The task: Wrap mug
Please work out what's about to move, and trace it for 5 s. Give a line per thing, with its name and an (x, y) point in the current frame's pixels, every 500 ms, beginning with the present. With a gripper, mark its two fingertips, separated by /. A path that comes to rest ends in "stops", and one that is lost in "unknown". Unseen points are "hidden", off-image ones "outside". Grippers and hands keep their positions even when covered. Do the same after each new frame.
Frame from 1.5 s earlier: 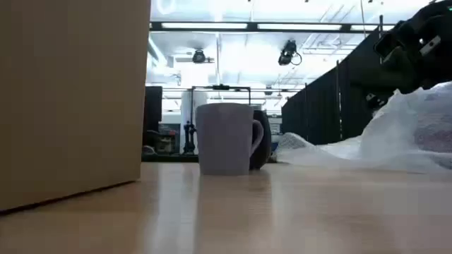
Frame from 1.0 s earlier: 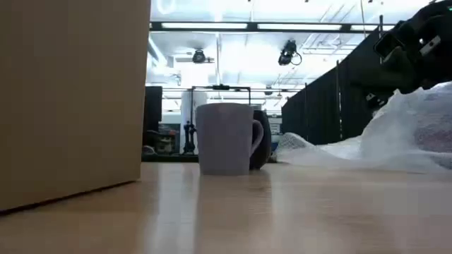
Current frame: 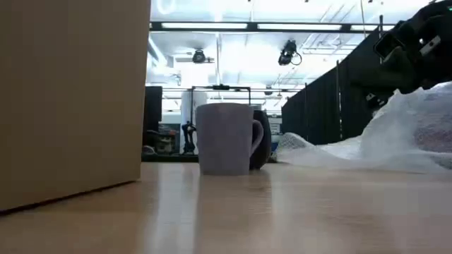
cardboard box: (60, 95) (59, 95) (57, 95) (57, 95) (57, 95) (57, 95) (57, 95) (57, 95) (75, 97) (94, 97) (101, 96)
right gripper: (350, 80)/(351, 84) (347, 81)/(348, 85) (344, 82)/(345, 85) (343, 33)/(341, 40) (346, 5)/(341, 13) (336, 14)/(332, 21) (315, 38)/(313, 46) (307, 49)/(306, 57) stops

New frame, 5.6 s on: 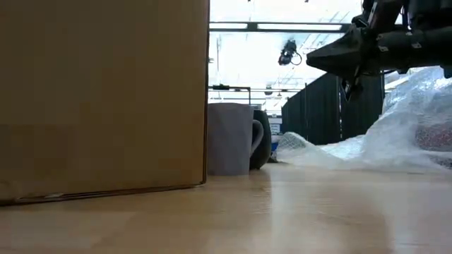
cardboard box: (101, 96) (101, 96) (101, 96) (101, 96) (101, 96) (108, 95) (119, 93) (142, 65) (153, 55) (161, 52) (169, 49)

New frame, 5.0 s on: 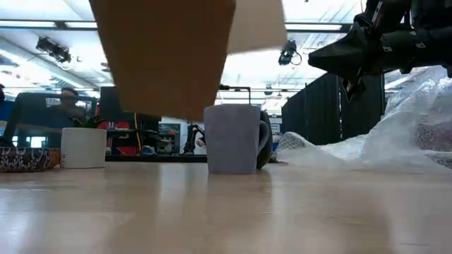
cardboard box: (169, 49) (163, 66) (159, 72) (166, 80) (179, 85) (176, 87) (176, 90) (174, 90) stops
left gripper: outside outside outside (135, 24)/(136, 25) (154, 33)/(155, 35) (149, 34)/(150, 36) (143, 35)/(144, 37) (140, 26)/(143, 28) (132, 19)/(137, 21) (106, 26)/(115, 22) (99, 37)/(111, 33)

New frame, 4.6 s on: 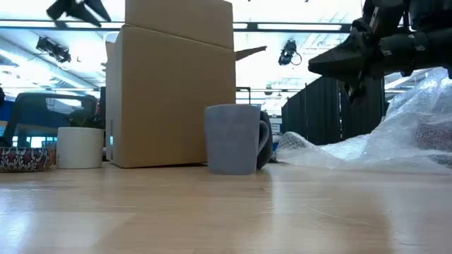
left gripper: (101, 27)/(111, 22) (99, 40)/(111, 35) (97, 53)/(111, 49) (104, 42)/(115, 38) (116, 11)/(121, 8) outside outside outside outside outside outside

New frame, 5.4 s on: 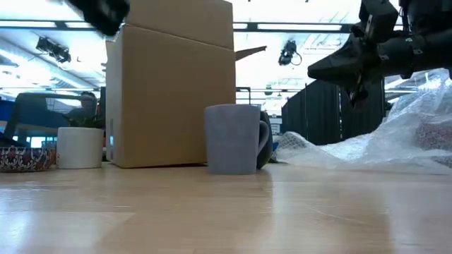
left gripper: (128, 11)/(124, 25) (134, 30)/(127, 40) (140, 49)/(129, 54) (145, 68)/(131, 69) (136, 84)/(124, 83) (128, 80)/(120, 79) (110, 36)/(105, 38) (96, 10)/(93, 12) (113, 4)/(109, 7) (127, 4)/(122, 8) outside

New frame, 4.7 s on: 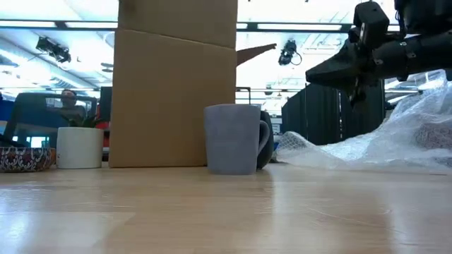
cardboard box: (174, 90) (170, 86) (165, 83) (140, 74) (123, 74) (128, 85) (134, 91) stops
left gripper: outside outside outside outside outside (132, 23)/(132, 24) (146, 36)/(143, 36) (143, 32)/(137, 34) (140, 25)/(131, 29) outside outside

